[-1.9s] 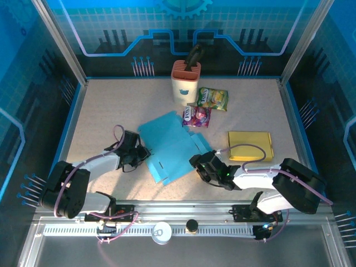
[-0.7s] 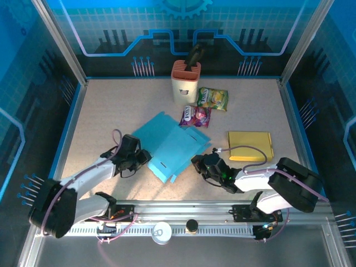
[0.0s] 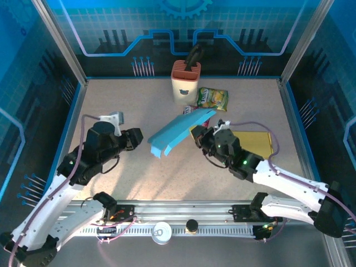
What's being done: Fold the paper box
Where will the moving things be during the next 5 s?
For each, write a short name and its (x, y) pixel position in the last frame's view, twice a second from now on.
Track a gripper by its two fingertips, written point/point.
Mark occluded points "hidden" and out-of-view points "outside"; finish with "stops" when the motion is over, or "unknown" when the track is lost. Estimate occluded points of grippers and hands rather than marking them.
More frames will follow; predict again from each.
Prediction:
blue and white paper box: (179, 132) (187, 127) (195, 122) (201, 120) (195, 127) (195, 141) (197, 148) stops
robot's left gripper: (132, 133)/(141, 132) (166, 144)/(175, 155) (176, 131)/(186, 142) (180, 137)/(181, 137) (168, 134)/(179, 144) (148, 134)/(161, 136) (149, 140)/(160, 141) (150, 150)/(160, 150) (149, 153)/(156, 153) (155, 156)/(161, 156) (164, 168)/(170, 167)
robot's right gripper: (192, 129)/(192, 129) (208, 110)/(208, 110) (212, 113)/(212, 113) (206, 108)/(206, 109) (204, 116)/(204, 116) (197, 125)/(197, 125) (196, 125)/(196, 125) (196, 132)/(196, 132) (195, 131)/(195, 131) (194, 131)/(194, 131) (196, 128)/(196, 128)

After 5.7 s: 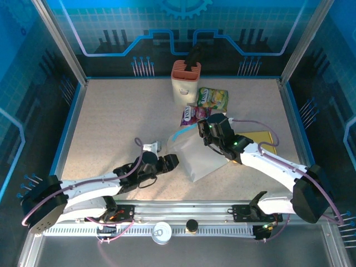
robot's left gripper: (170, 160)/(178, 158) (173, 159)/(181, 157) (165, 154)/(174, 152) (170, 151)/(175, 150) (170, 150)/(177, 149) (150, 151)/(158, 150) (156, 156)/(162, 156) (161, 156)/(168, 158) (163, 157)/(169, 160) (167, 157)/(171, 160) (162, 155)/(165, 157)
robot's right gripper: (199, 124)/(199, 124) (199, 125)/(199, 125) (199, 126)/(199, 126) (198, 127)/(198, 127) (199, 126)/(199, 126) (197, 128)/(197, 128) (194, 130)/(194, 130) stops

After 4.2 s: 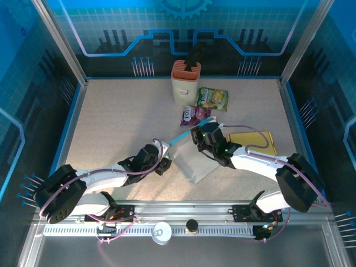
robot's left gripper: (165, 157)/(170, 160) (165, 155)/(170, 158) (162, 155)/(165, 158) (167, 155)/(170, 157) (171, 155)/(174, 158) (173, 154)/(176, 157) (171, 152)/(175, 155) (170, 149)/(176, 153) (169, 148)/(174, 151) (168, 147)/(174, 149) (169, 145)/(172, 146)

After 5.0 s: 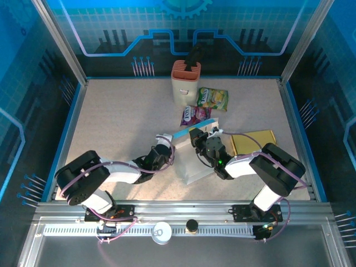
blue and white paper box: (196, 151) (198, 150) (199, 150) (196, 147) (193, 147) (191, 149) (189, 150) (188, 150) (187, 150) (186, 146) (185, 141)
robot's left gripper: (169, 145)/(172, 146) (171, 143)/(172, 144) (171, 142)/(172, 142) (170, 139)/(171, 139) (158, 137)/(159, 137) (164, 138)/(164, 138) (164, 138)/(165, 138) (163, 138)/(164, 138) (163, 138)/(163, 138) (159, 136)/(160, 136) (161, 131)/(162, 131)
robot's right gripper: (190, 130)/(190, 130) (192, 129)/(192, 129) (192, 129)/(192, 129) (191, 128)/(194, 136) (217, 121)/(221, 126) (214, 122)/(219, 127) (212, 125)/(215, 128) (206, 127)/(210, 131) (209, 138)/(213, 141) (215, 125)/(219, 127) (217, 117)/(220, 119)

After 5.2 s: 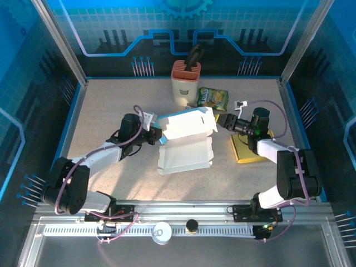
blue and white paper box: (185, 141) (184, 142) (184, 141) (185, 140) (187, 139) (189, 139) (190, 139) (191, 139) (192, 140) (190, 143) (188, 145)
robot's left gripper: (162, 131)/(162, 131) (163, 130)/(163, 131) (163, 131)/(164, 131) (163, 131)/(163, 131) (163, 132)/(164, 132) (165, 132)/(166, 132) (167, 134)/(168, 134) (168, 133)/(168, 134) (168, 132)/(169, 133) (168, 137)/(169, 137) (166, 139)/(169, 140)
robot's right gripper: (214, 117)/(216, 118) (209, 119)/(211, 119) (206, 123)/(208, 122) (200, 123)/(204, 120) (200, 122)/(204, 120) (205, 119)/(205, 119) (208, 121)/(208, 121) (209, 121)/(209, 121) (210, 120)/(210, 120) (209, 127)/(209, 127) (208, 132)/(208, 132)

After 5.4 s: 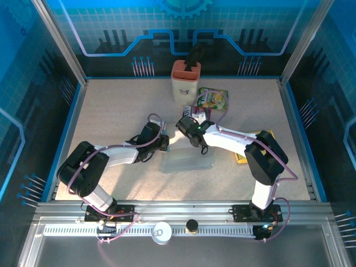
robot's left gripper: (166, 139)/(167, 139) (164, 139)/(165, 139) (162, 138)/(163, 138) (162, 138)/(163, 138) (162, 138)/(163, 138) (158, 131)/(167, 131) (162, 135)/(166, 135) (163, 136)/(163, 136) (160, 140)/(165, 139) (163, 139)/(163, 139) (160, 140)/(166, 139)

